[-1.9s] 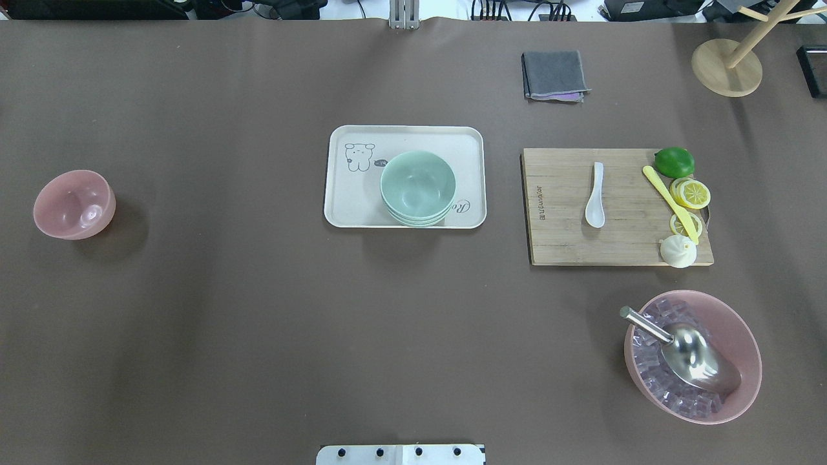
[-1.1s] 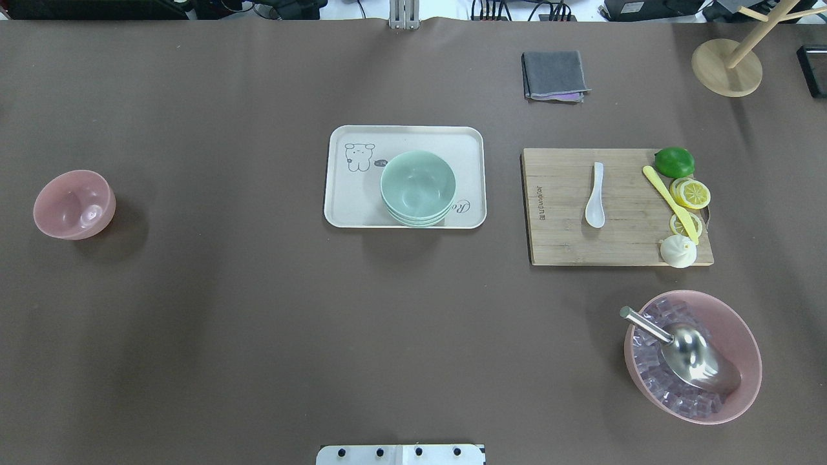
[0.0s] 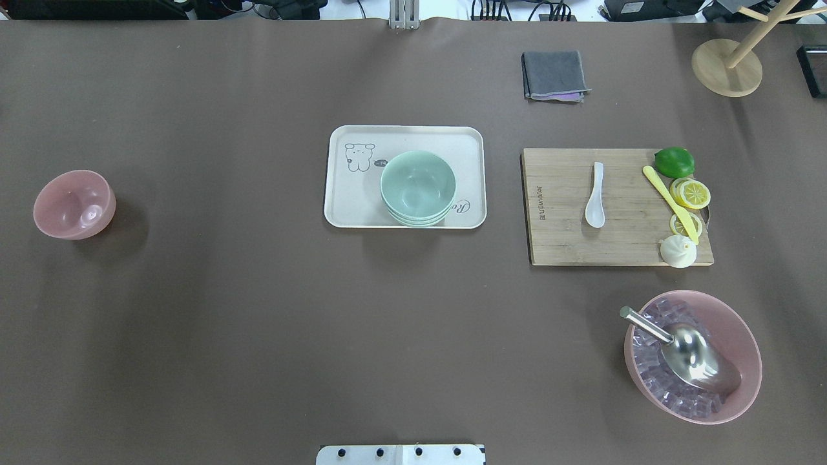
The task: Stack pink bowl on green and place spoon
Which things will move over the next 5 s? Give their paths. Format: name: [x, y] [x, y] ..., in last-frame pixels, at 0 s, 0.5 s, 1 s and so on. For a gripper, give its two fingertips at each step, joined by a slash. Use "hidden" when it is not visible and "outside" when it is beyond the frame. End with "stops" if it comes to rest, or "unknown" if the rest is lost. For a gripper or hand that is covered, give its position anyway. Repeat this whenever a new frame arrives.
small pink bowl: [74, 205] [74, 205] [74, 205] [74, 205] [74, 205] [75, 205] [110, 181] [184, 147] [310, 151] [404, 169] [418, 177]
robot's left gripper: outside outside outside/[4, 176] [8, 192]/[46, 195] [32, 201]/[54, 203] [43, 201]/[51, 202] [63, 184]/[65, 184] [151, 150]/[152, 149] [271, 159]/[273, 159] [363, 181]/[365, 181] [386, 190]/[388, 190]
robot's right gripper: outside [816, 174]/outside [768, 179]/[816, 175] [761, 181]/[809, 178] stops

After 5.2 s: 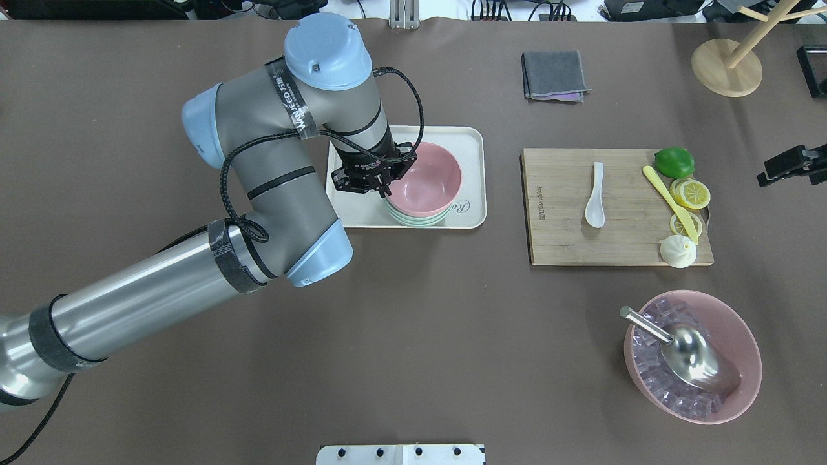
robot's left gripper: [384, 191]/[386, 190] [381, 192]/[383, 191] [382, 191]/[384, 190] [382, 190]/[384, 189] [383, 192]/[385, 191] [386, 192]/[388, 191] [378, 184]/[396, 178] [316, 175]/[366, 159] [152, 152]/[206, 151] outside/[19, 150] outside
robot's right gripper: [762, 181]/[810, 179] [761, 181]/[809, 178] [761, 181]/[809, 178] [761, 181]/[809, 178] [761, 181]/[809, 179] [761, 181]/[809, 179] [760, 181]/[808, 178] [752, 173]/[801, 171] [694, 163]/[744, 167] [627, 177]/[675, 186] [597, 189]/[644, 198]

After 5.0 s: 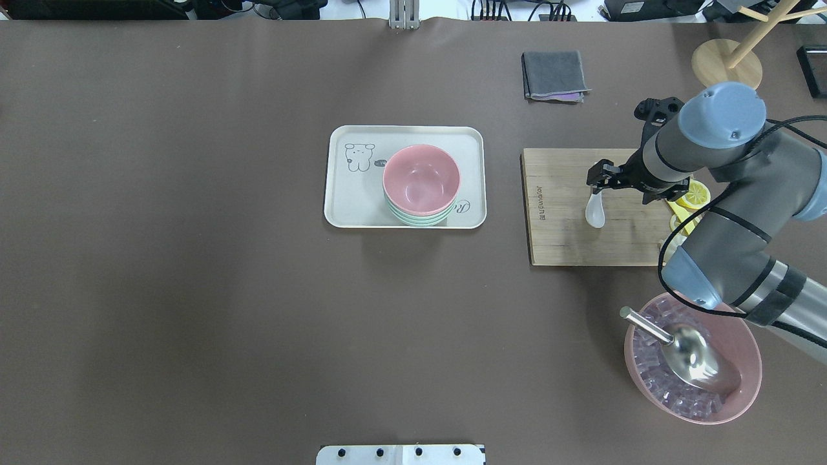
white ceramic spoon: [596, 199] [596, 199] [596, 199] [602, 203] [583, 186] [531, 158] [471, 146] [437, 147] [431, 159] [425, 171] [424, 175]
robot's right gripper: [596, 189]/[642, 198] [584, 186]/[621, 193] [587, 188]/[612, 193] [596, 190]/[600, 190] [577, 173]/[581, 174] [531, 143]/[534, 144] [470, 121]/[473, 123] [431, 136]/[434, 138] [421, 159]/[424, 160] [417, 156]/[436, 163] [414, 139]/[460, 153]

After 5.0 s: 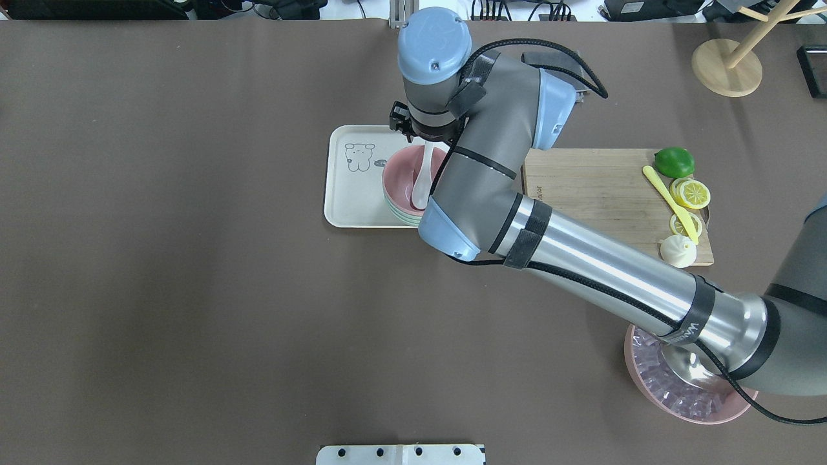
robot's right gripper: [416, 137]/[463, 151] [511, 102]/[560, 107] [659, 81]/[710, 79] [815, 115]/outside outside outside outside outside stops

